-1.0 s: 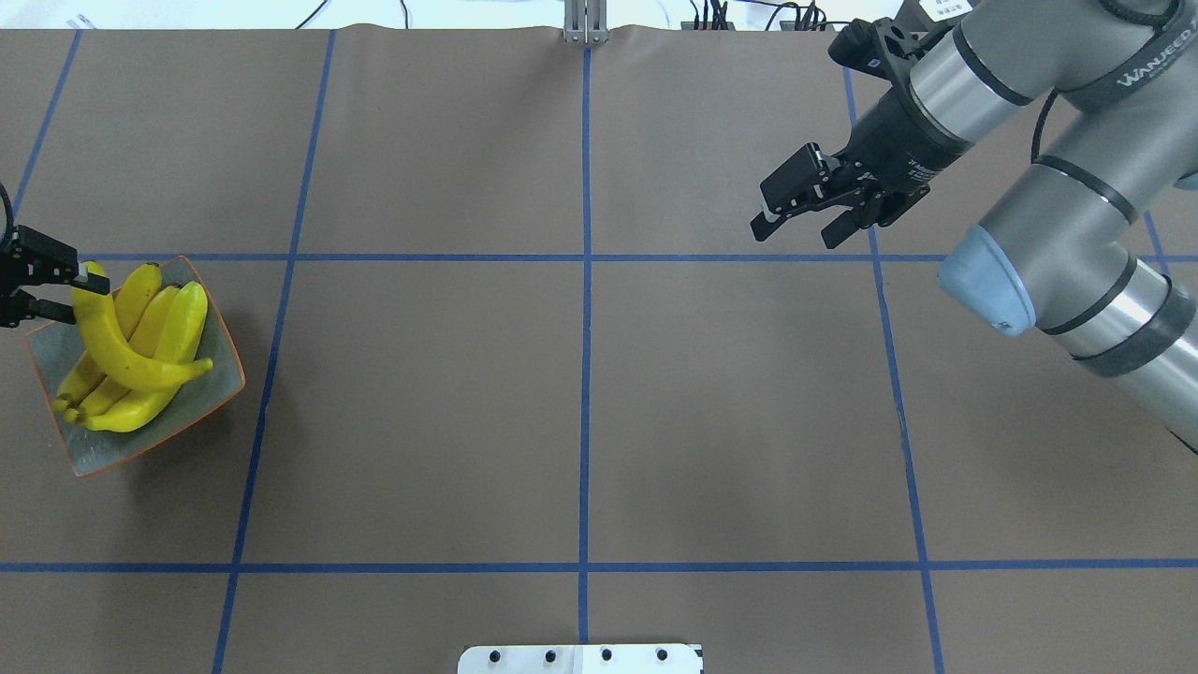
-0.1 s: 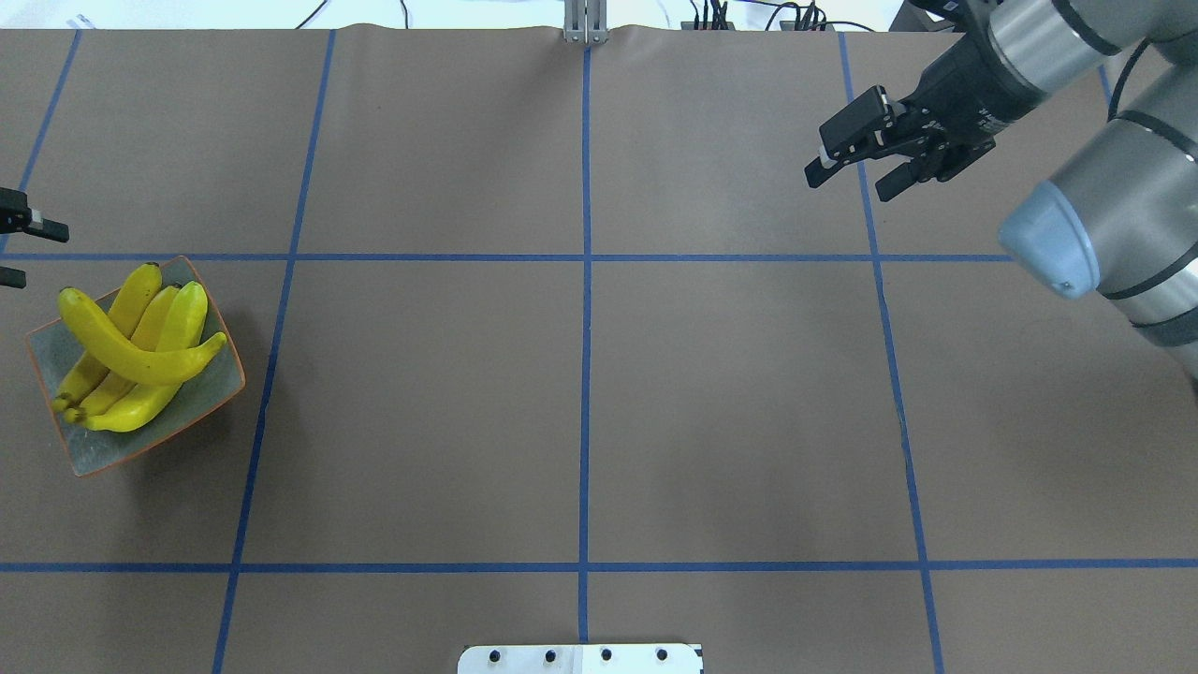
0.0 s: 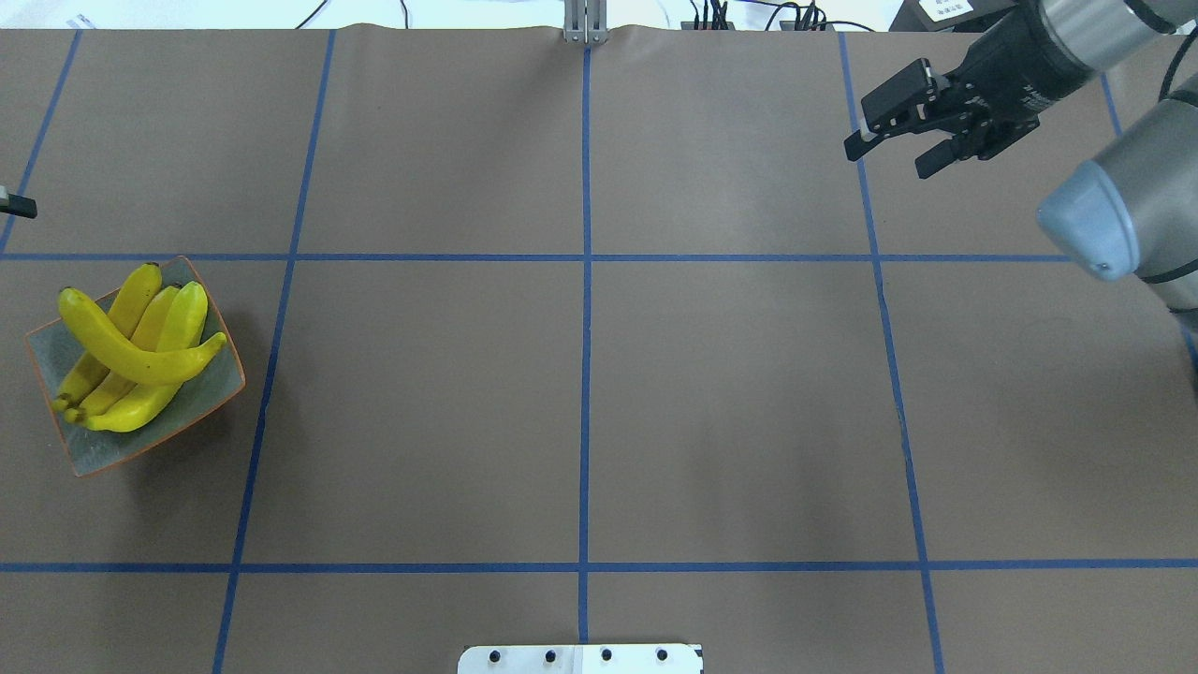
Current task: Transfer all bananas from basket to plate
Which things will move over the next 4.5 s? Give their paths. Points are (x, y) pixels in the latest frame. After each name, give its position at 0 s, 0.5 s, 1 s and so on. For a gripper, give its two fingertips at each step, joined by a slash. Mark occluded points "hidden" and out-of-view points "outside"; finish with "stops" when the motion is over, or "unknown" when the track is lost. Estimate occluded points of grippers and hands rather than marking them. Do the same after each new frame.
robot's left gripper: outside/(38, 214) outside outside outside outside outside outside stops
robot's right gripper: (847, 158)/(912, 173) (955, 118)/(1024, 137) (1046, 143)/(1119, 155) (1119, 176)/(1193, 178) outside outside stops

